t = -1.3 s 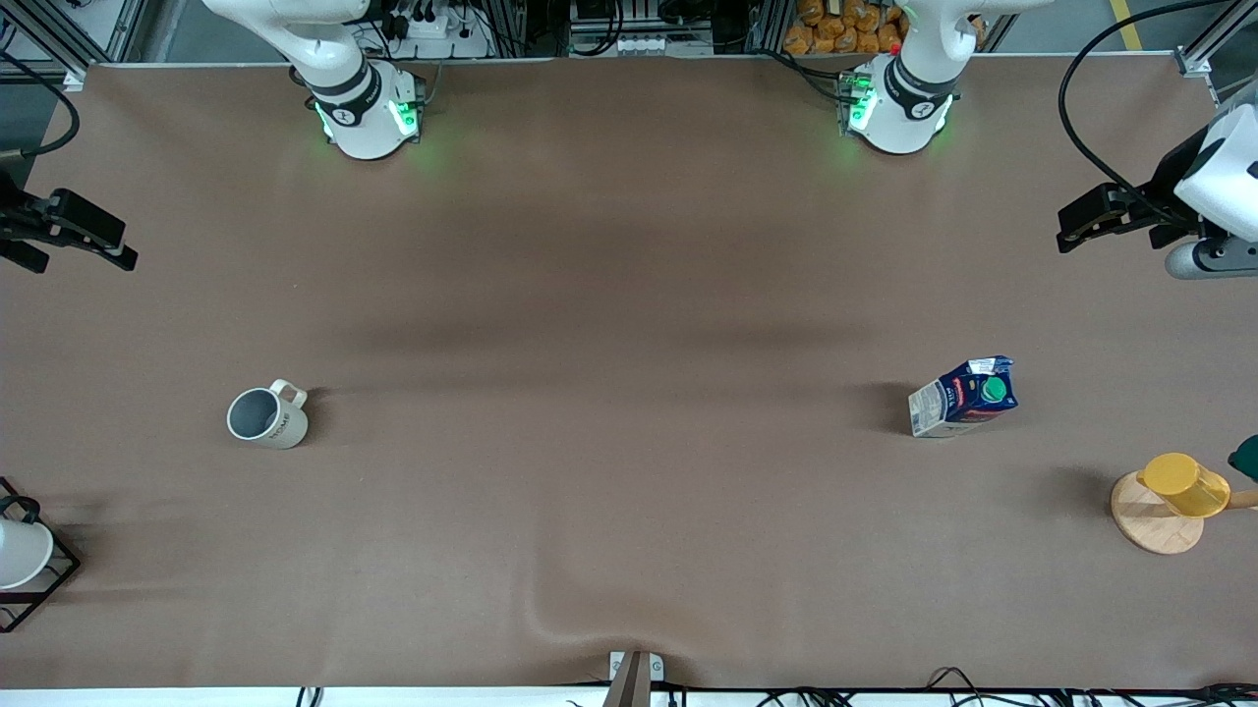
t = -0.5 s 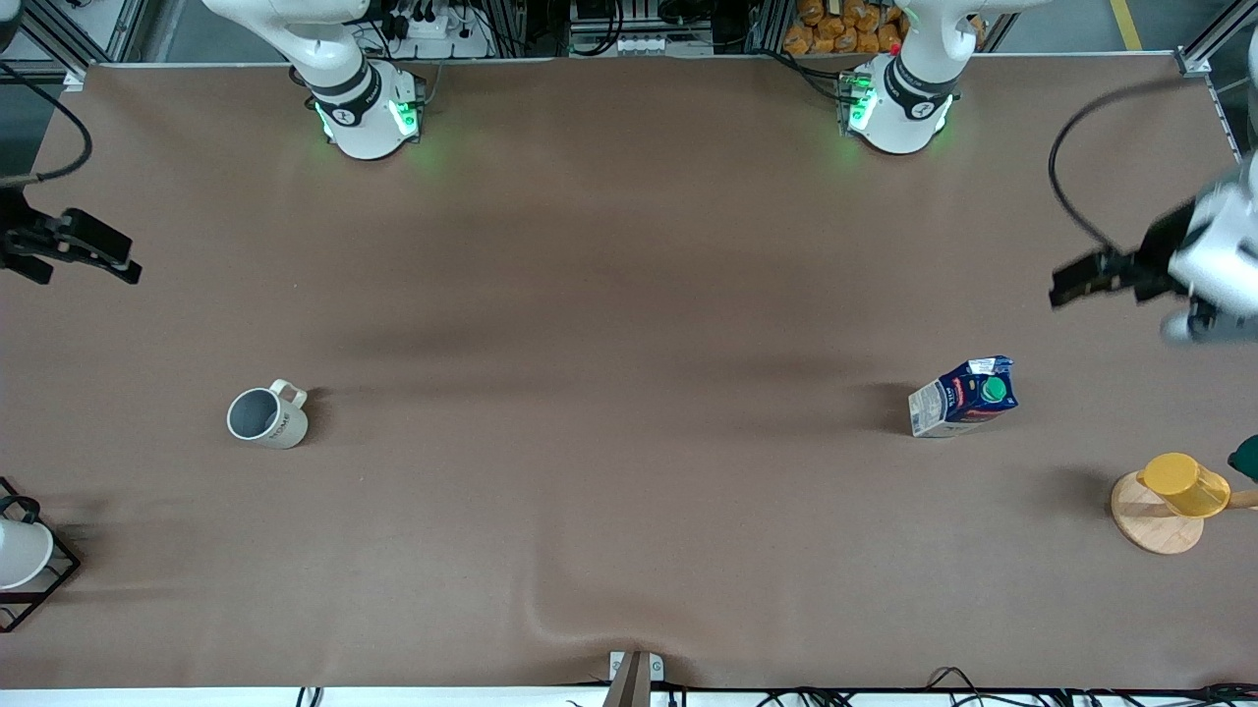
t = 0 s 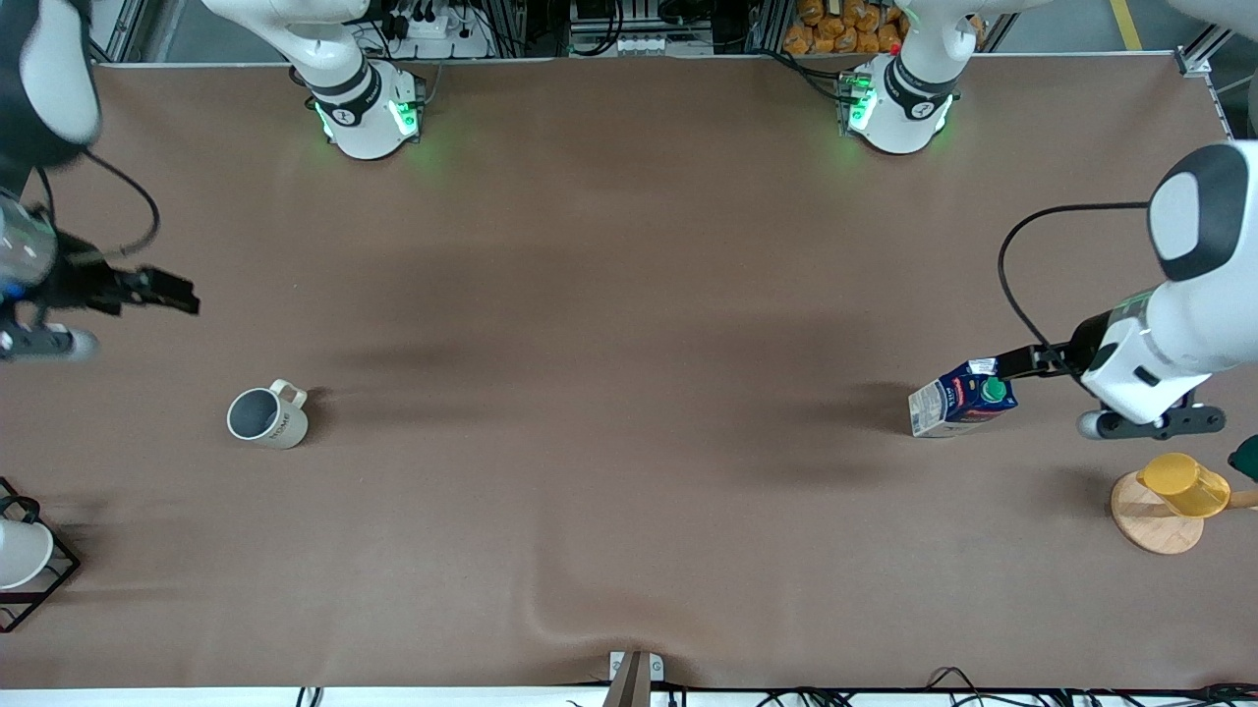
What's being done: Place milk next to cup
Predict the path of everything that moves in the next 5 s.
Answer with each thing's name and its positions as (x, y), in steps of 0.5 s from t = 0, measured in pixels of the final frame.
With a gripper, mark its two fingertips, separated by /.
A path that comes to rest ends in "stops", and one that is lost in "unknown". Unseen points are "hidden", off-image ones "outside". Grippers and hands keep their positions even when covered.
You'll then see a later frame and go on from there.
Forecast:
white mug: (267, 414) (267, 414) (267, 414) (267, 414) (284, 417) (349, 417) (478, 400) (582, 378) (625, 370) (637, 369) (637, 369)
blue and white milk carton: (961, 397) (961, 397) (961, 397) (961, 397) (962, 397) (967, 400) (968, 378) (928, 350) (872, 330) (818, 309) (772, 287)
robot's left gripper: (1002, 375)/(1070, 370) (964, 398)/(1026, 394) (965, 393)/(1028, 390) (961, 389)/(1022, 385) (966, 390)/(1009, 388) (977, 393)/(1002, 392) (986, 367)/(1012, 366) (950, 330)/(978, 331) (874, 310)/(901, 308) (821, 285)/(848, 282) (771, 259)/(798, 256)
robot's right gripper: (122, 309)/(194, 308) (163, 390)/(221, 386) (209, 416)/(251, 411) (219, 418)/(251, 414) (244, 421)/(246, 421) (300, 423)/(302, 423) (448, 394)/(450, 394) (562, 366)/(564, 367) (609, 357)/(611, 358) (603, 354)/(623, 363) (541, 341)/(592, 367)

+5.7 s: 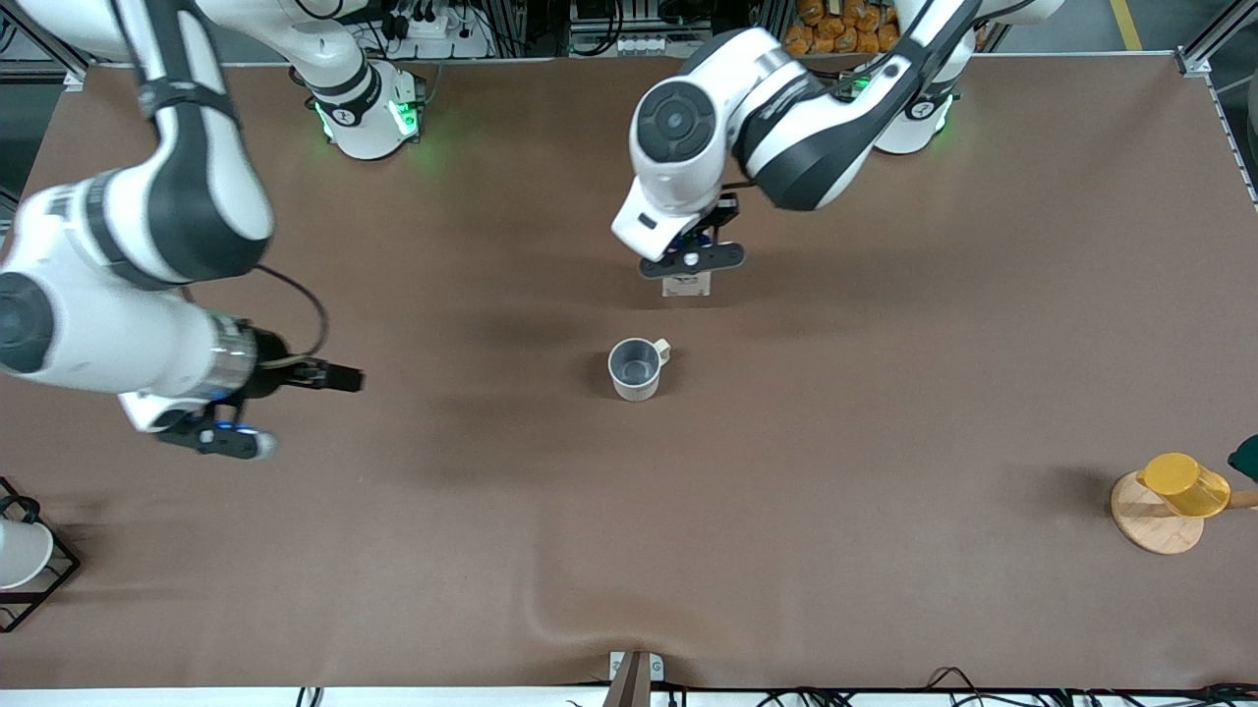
blue and white milk carton: (686, 257) hidden (645, 308) stops
robot's left gripper: (673, 232)/(698, 229) (642, 271)/(665, 267) (638, 297)/(661, 292) (630, 295)/(653, 292) (629, 294)/(653, 293) (608, 294)/(665, 291) (684, 300)/(754, 289) (901, 312)/(978, 298) (954, 284)/(1035, 271) (1022, 250)/(1109, 241) (1085, 224)/(1174, 219)
robot's right gripper: (300, 370)/(361, 381) (185, 383)/(248, 379) (113, 371)/(182, 359) (73, 337)/(151, 314) (72, 312)/(150, 292) (64, 313)/(148, 292) (45, 315)/(134, 296) (50, 308)/(138, 297) (68, 306)/(154, 297) (61, 302)/(147, 295) (58, 301)/(144, 295)

